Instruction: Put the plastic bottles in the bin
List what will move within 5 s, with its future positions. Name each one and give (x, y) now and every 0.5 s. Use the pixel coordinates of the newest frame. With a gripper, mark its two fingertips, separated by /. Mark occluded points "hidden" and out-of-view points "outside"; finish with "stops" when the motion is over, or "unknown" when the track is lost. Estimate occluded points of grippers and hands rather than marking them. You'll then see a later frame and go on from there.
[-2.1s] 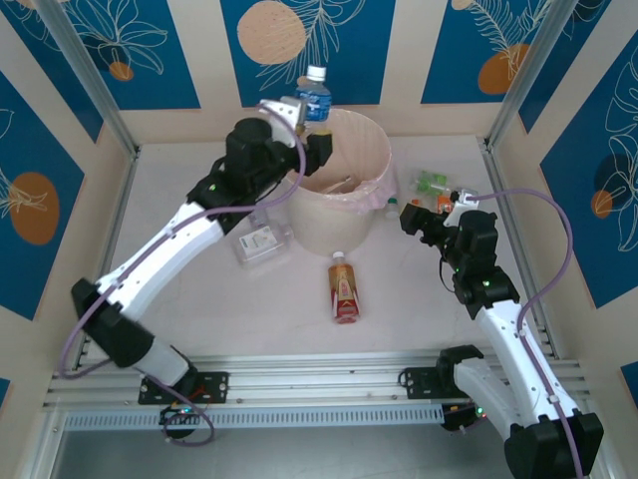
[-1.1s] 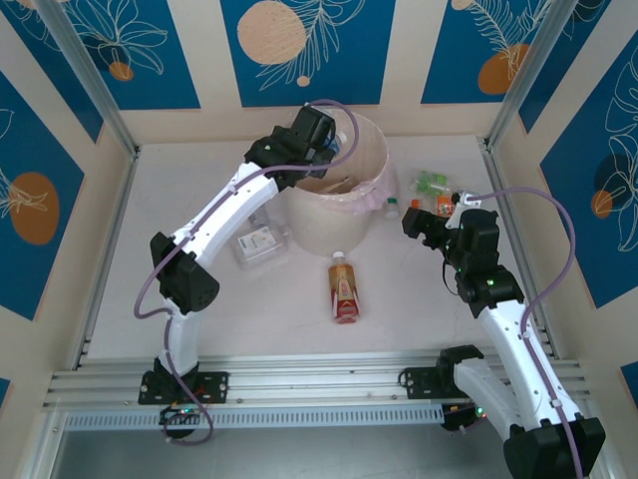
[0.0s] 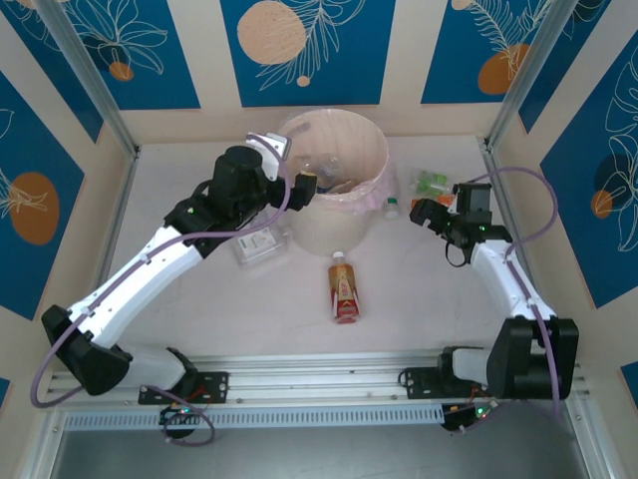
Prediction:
orange-capped bottle: (440, 205) (440, 205) (440, 205) (440, 207) (443, 218) (445, 203) (411, 180) (369, 156) (347, 153) (349, 177) (346, 181)
robot's left gripper: (271, 163)/(310, 176) (248, 183)/(288, 189) (224, 190)/(263, 189) (214, 197)/(252, 193) (211, 200)/(248, 194) (210, 202)/(246, 195) (208, 209)/(242, 198) (206, 213)/(240, 202) (203, 214)/(237, 202) (202, 215)/(235, 202) (206, 221)/(239, 208)
robot's right gripper: (419, 212)/(450, 226) (449, 198)/(478, 218) (444, 188)/(469, 211) (442, 196)/(457, 219) (441, 207)/(455, 227) (447, 198)/(456, 212) (412, 139)/(424, 145) (344, 119)/(358, 118) (338, 141)/(359, 136) (350, 135)/(381, 126) (341, 144)/(383, 135)

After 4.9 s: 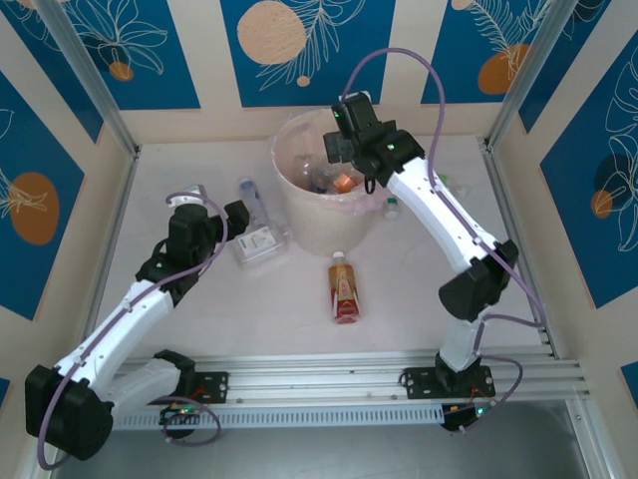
red and gold tea bottle: (343, 289) (343, 289) (343, 289) (343, 289) (343, 289) (335, 280) (328, 270) (309, 203) (331, 132) (330, 142) (321, 173)
robot's left gripper: (204, 218)/(237, 205) (212, 235)/(245, 222) (213, 236)/(245, 223) (214, 237)/(246, 224) (213, 237)/(245, 224) (213, 237)/(245, 224) (211, 237)/(243, 223) (211, 236)/(242, 221) (217, 231)/(248, 220) (225, 225)/(258, 223) (225, 223)/(259, 227)
robot's right gripper: (340, 141)/(381, 132) (374, 188)/(415, 185) (353, 282)/(388, 278) (326, 286)/(361, 284) (331, 291)/(355, 289) (323, 291)/(343, 284) (318, 275)/(337, 265) (297, 211)/(315, 199) (320, 131)/(340, 117) (311, 157)/(325, 143) (310, 162)/(333, 140)

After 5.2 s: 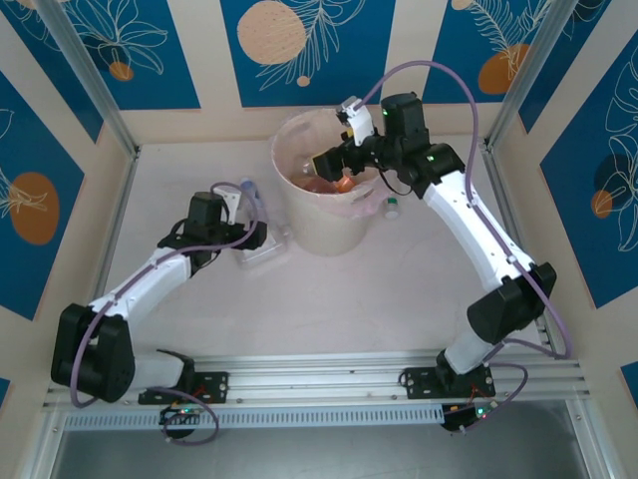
square clear bottle with white label: (261, 244) (261, 245) (262, 249) (265, 262) (265, 260) (259, 254) (250, 200) (261, 149) (290, 141) (319, 132) (336, 128)
robot's left gripper: (227, 223)/(260, 228) (234, 230)/(264, 241) (241, 235)/(268, 249) (243, 254)/(273, 261) (247, 259)/(277, 274) (241, 255)/(267, 270) (224, 218)/(257, 226) (248, 129)/(282, 151) (280, 112)/(290, 146) (310, 97)/(311, 136) (325, 104)/(329, 147)
robot's right gripper: (315, 159)/(342, 137) (341, 163)/(374, 143) (359, 168)/(395, 150) (356, 171)/(392, 155) (361, 176)/(397, 161) (369, 177)/(406, 163) (391, 172)/(430, 167) (408, 169)/(446, 169) (418, 174)/(455, 177) (422, 176)/(459, 181) (427, 181)/(464, 187)

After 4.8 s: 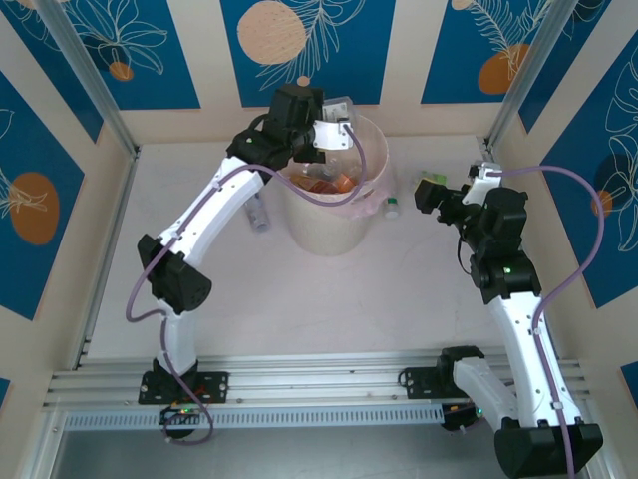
square clear bottle with white label: (336, 127) (337, 130) (344, 138) (351, 142) (352, 147) (353, 141) (352, 103) (341, 112) (341, 150) (343, 174) (343, 174)
robot's left gripper: (322, 100)/(323, 143) (326, 110)/(333, 151) (330, 106)/(354, 139) (323, 99)/(357, 123) (328, 111)/(360, 133) (350, 130)/(371, 149) (336, 96)/(363, 104) (306, 104)/(343, 98) (315, 107)/(351, 111) (300, 143)/(334, 152) (226, 177)/(264, 173)
robot's right gripper: (426, 180)/(463, 186) (428, 181)/(465, 188) (427, 185)/(463, 192) (423, 187)/(457, 196) (402, 160)/(432, 164) (401, 163)/(430, 167) (400, 168)/(429, 173) (401, 170)/(430, 175) (395, 162)/(423, 166) (401, 160)/(426, 174) (378, 168)/(404, 178)

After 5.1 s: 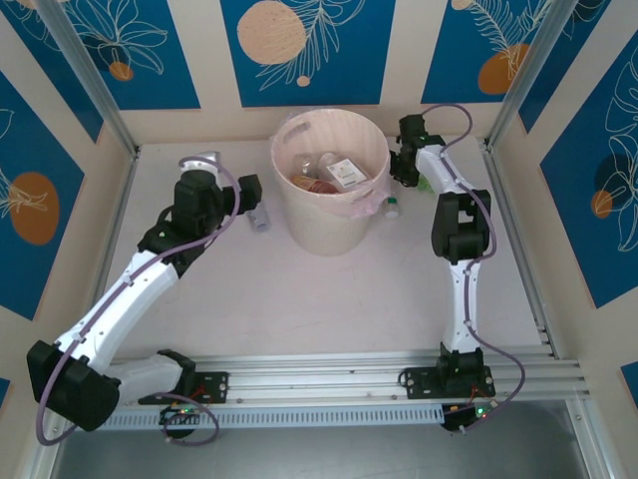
green-capped clear bottle: (391, 190) (395, 194) (405, 108) (364, 138) (351, 154) stops
slim bluish clear bottle: (254, 205) (254, 205) (254, 205) (254, 205) (254, 205) (254, 205) (254, 205) (253, 206) (249, 207) (243, 181) (243, 116)
robot's left gripper: (214, 186)/(251, 179) (204, 199)/(238, 186) (206, 207)/(237, 191) (202, 211)/(233, 195) (203, 212)/(234, 196) (209, 214)/(239, 198) (223, 214)/(252, 199) (243, 209)/(267, 198) (243, 217)/(259, 212) (235, 198)/(249, 194) (240, 129)/(255, 128)
robot's right gripper: (377, 171)/(401, 179) (385, 179)/(401, 184) (398, 92)/(420, 93) (329, 142)/(361, 138) (328, 134)/(365, 127) (425, 144)/(463, 152) (422, 174)/(455, 183) (422, 182)/(456, 191) (424, 180)/(458, 191) stops

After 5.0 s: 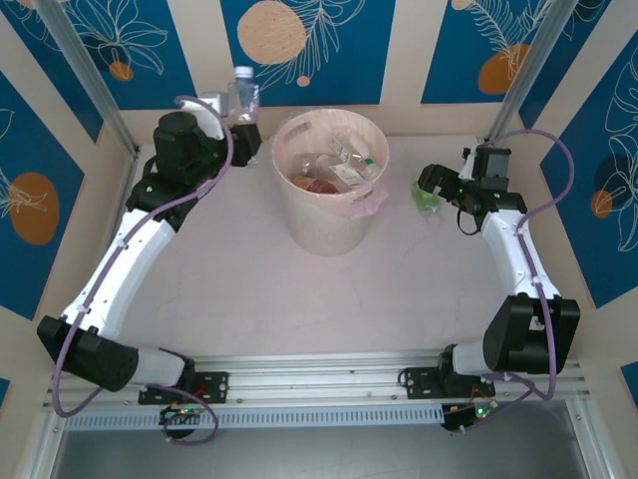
slim bluish clear bottle: (243, 116) (306, 115) (310, 144) (311, 153) stops
green-label bottle: (427, 198) (427, 198) (427, 198) (427, 198) (427, 198) (427, 198) (427, 199) (424, 186) (420, 151) (370, 137) (342, 155)
robot's left gripper: (241, 128)/(257, 128) (308, 110)/(322, 121) (287, 111)/(315, 134) (313, 129)/(336, 143) (314, 146)/(343, 162) (276, 156)/(310, 171) (240, 178)/(278, 184) (230, 184)/(267, 186) (226, 190)/(262, 188) (234, 189)/(266, 185) (229, 192)/(261, 187)
robot's right gripper: (427, 178)/(459, 191) (427, 180)/(458, 194) (428, 180)/(459, 194) (428, 182)/(459, 196) (424, 184)/(456, 194) (416, 190)/(444, 195) (410, 190)/(432, 192) (426, 183)/(443, 186) (432, 130)/(448, 136) (347, 109)/(362, 105) (326, 152)/(352, 144)

